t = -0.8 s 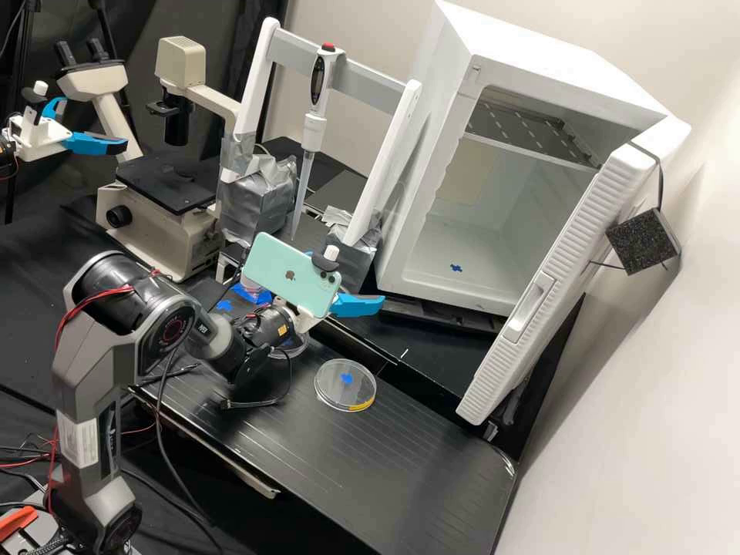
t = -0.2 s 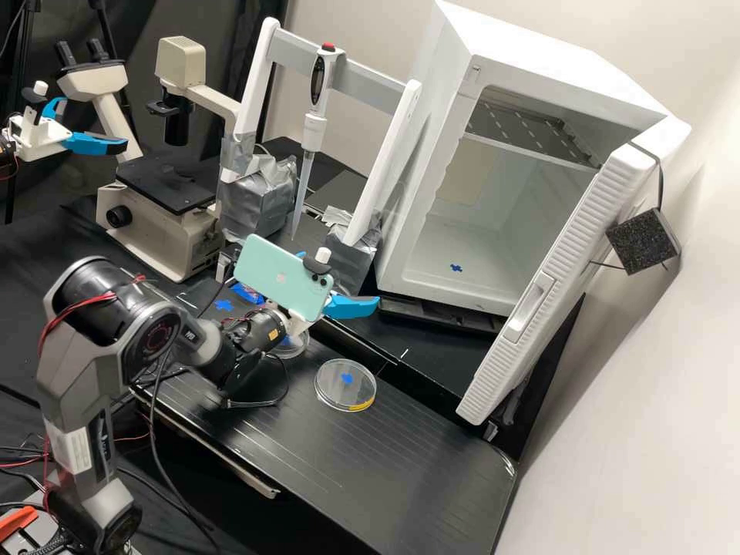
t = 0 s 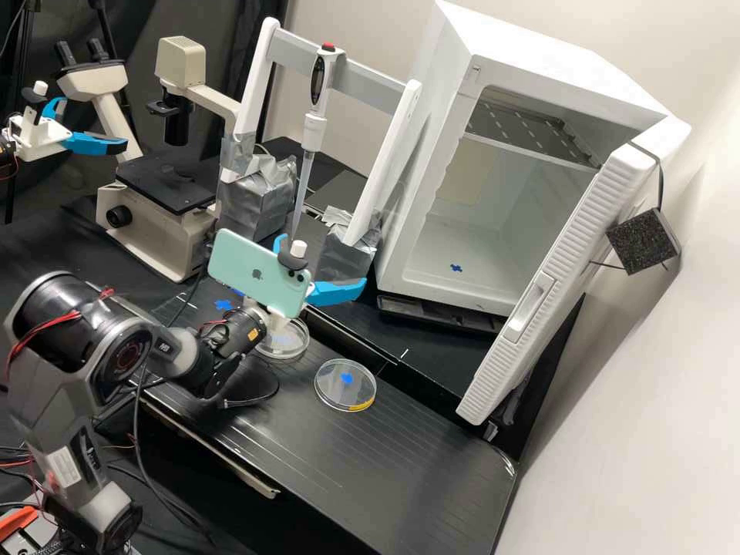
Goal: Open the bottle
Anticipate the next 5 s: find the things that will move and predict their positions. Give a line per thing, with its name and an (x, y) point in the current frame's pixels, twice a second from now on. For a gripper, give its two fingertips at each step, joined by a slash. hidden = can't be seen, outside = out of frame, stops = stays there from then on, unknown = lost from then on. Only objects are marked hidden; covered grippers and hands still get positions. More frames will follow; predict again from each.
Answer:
white bottle cap: hidden (253, 273) (253, 273) (253, 273) (253, 273) (253, 273) (253, 273) (254, 271) (254, 264) (251, 265) (238, 287)
robot's right gripper: (365, 284)/(284, 236) (305, 260)/(212, 228) (264, 255)/(247, 249) (268, 257)/(251, 252) (269, 256)/(253, 251) (270, 259)/(253, 254) (270, 260)/(254, 255) (273, 259)/(256, 254) (272, 255)/(256, 250) (275, 245)/(258, 240) (249, 280)/(231, 275)

